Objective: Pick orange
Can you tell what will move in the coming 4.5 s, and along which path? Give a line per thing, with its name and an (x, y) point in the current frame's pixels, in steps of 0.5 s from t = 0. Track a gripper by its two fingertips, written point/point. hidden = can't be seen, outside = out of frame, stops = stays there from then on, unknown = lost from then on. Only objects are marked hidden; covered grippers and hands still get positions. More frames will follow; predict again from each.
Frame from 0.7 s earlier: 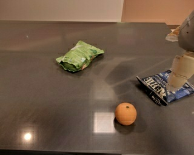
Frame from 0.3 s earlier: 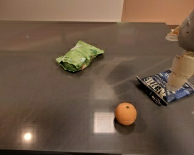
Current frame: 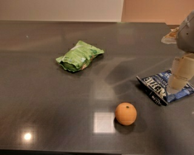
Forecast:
orange: (126, 114) (126, 114) (126, 114) (126, 114) (126, 114) (126, 114) (125, 113) (124, 111) (121, 105) (118, 98)
robot gripper: (162, 41)/(170, 92) (150, 53)/(168, 104) (139, 64)/(165, 118) (130, 73)/(160, 131) (122, 80)/(153, 139) (116, 83)/(147, 140) (115, 92)/(137, 132) (115, 98)/(127, 122) (112, 94)/(124, 117) (108, 87)/(121, 109)

